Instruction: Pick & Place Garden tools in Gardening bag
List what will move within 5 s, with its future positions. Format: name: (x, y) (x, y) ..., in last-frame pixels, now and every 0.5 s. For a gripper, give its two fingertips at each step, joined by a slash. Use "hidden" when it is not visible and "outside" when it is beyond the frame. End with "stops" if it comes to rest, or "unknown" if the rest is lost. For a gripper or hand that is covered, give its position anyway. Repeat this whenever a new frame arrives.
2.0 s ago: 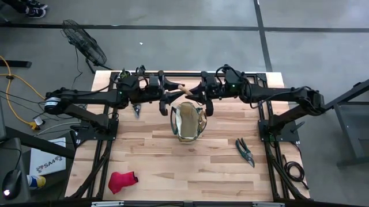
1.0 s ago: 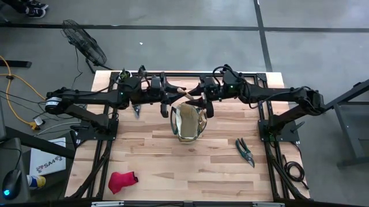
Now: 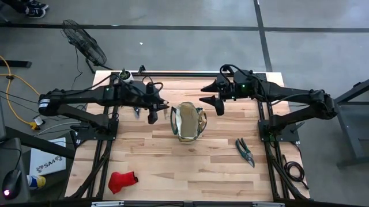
wooden-handled garden tool: (165, 110) (172, 115) (173, 115) (175, 114) (176, 116) (178, 117) (177, 116) (177, 117) stops
robot's left gripper: (169, 103)/(169, 106) (175, 111)/(175, 113) (175, 111)/(175, 113) (179, 110)/(179, 112) (180, 111)/(180, 114) (183, 113)/(183, 115) (183, 111)/(183, 114) (183, 114)/(182, 117) (181, 114)/(181, 116) (183, 114)/(183, 117) (182, 117)/(182, 119)
robot's right gripper: (199, 99)/(200, 91) (200, 97)/(202, 90) (201, 98)/(204, 91) (201, 98)/(204, 91) (201, 98)/(204, 91) (201, 98)/(204, 91) (201, 97)/(204, 90) (201, 97)/(204, 90) (201, 97)/(204, 90) (195, 106)/(197, 99) (195, 109)/(198, 102)

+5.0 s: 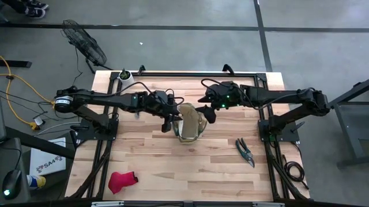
wooden-handled garden tool: (177, 120) (175, 118) (173, 119) (171, 121) (170, 121) stops
robot's left gripper: (182, 117)/(182, 119) (180, 115)/(180, 118) (178, 116)/(178, 118) (178, 116)/(178, 118) (176, 115)/(176, 120) (171, 114)/(171, 119) (162, 112)/(162, 112) (161, 117)/(161, 117) (165, 118)/(165, 118) (162, 114)/(162, 114) (166, 117)/(166, 117)
robot's right gripper: (195, 109)/(198, 102) (195, 109)/(198, 102) (193, 115)/(195, 107) (189, 123)/(190, 115) stops

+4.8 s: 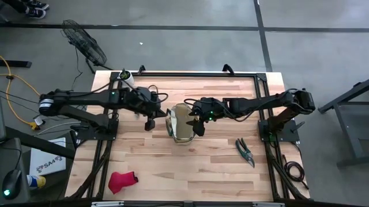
green pruning shears: (245, 152) (245, 152) (245, 152) (245, 152) (245, 152) (245, 152) (245, 152) (245, 152) (245, 152) (242, 150) (239, 147)
robot's left gripper: (166, 116)/(166, 116) (167, 117)/(167, 117) (166, 117)/(166, 117) (168, 118)/(168, 118) (167, 114)/(167, 114) (163, 110)/(163, 110) (163, 112)/(163, 112) (162, 113)/(162, 113) (161, 114)/(161, 114) (156, 109)/(156, 109) (157, 112)/(157, 112)
robot's right gripper: (186, 123)/(189, 115) (186, 123)/(189, 115) (186, 123)/(189, 115) (186, 122)/(188, 115) (189, 118)/(192, 110) (213, 118)/(219, 114) (240, 129)/(248, 126) (244, 142)/(251, 140) (244, 144)/(250, 143) (243, 145)/(249, 144) (244, 144)/(245, 144)

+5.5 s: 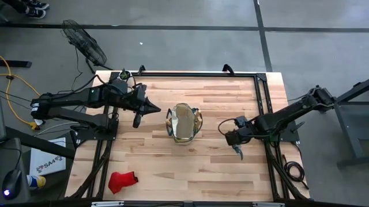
green pruning shears: (236, 145) (236, 134) (235, 123) (235, 118) (234, 117) (230, 116) (225, 116) (224, 117) (224, 117) (224, 114) (218, 113)
robot's left gripper: (160, 110)/(160, 110) (173, 112)/(173, 112) (187, 110)/(186, 114) (201, 104)/(200, 113) (213, 105)/(212, 113) (218, 106)/(217, 114) (218, 108)/(217, 116) (218, 109)/(218, 116) (217, 114)/(217, 114) (211, 108)/(211, 108) (207, 100)/(207, 100)
robot's right gripper: (235, 138)/(236, 137) (235, 128)/(236, 127) (234, 117)/(235, 116) (234, 112)/(234, 112) (233, 112)/(234, 111) (229, 111)/(230, 110) (224, 112)/(224, 111) (222, 112)/(223, 111) (222, 112)/(223, 111) (222, 110)/(223, 109) (218, 109)/(218, 108)

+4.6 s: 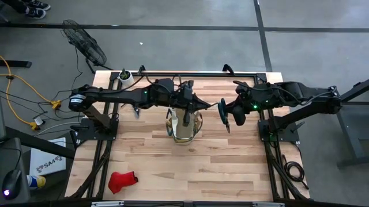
green pruning shears: (224, 114) (216, 113) (212, 108) (206, 110) (198, 116) (197, 137) (189, 151) (187, 148) (187, 143) (187, 140) (186, 139)
robot's left gripper: (210, 106)/(210, 106) (206, 99)/(206, 99) (206, 99)/(206, 99) (205, 102)/(205, 102) (201, 103)/(201, 103) (196, 128)/(196, 128) (191, 141)/(191, 141) (189, 138)/(189, 138) (185, 132)/(185, 132) (185, 130)/(185, 130) (185, 128)/(185, 128)
robot's right gripper: (222, 110)/(223, 109) (216, 109)/(217, 108) (214, 107)/(215, 105) (213, 111)/(214, 109) (214, 114)/(214, 112) (216, 115)/(216, 111) (216, 115)/(216, 111) (214, 112)/(214, 108) stops

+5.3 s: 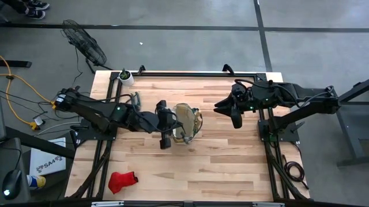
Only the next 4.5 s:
robot's left gripper: (183, 125)/(183, 125) (180, 123)/(180, 123) (178, 125)/(178, 125) (178, 124)/(178, 124) (181, 120)/(181, 120) (179, 121)/(179, 121) (177, 124)/(177, 124) (175, 126)/(175, 126) (175, 125)/(175, 125) (173, 124)/(176, 127)

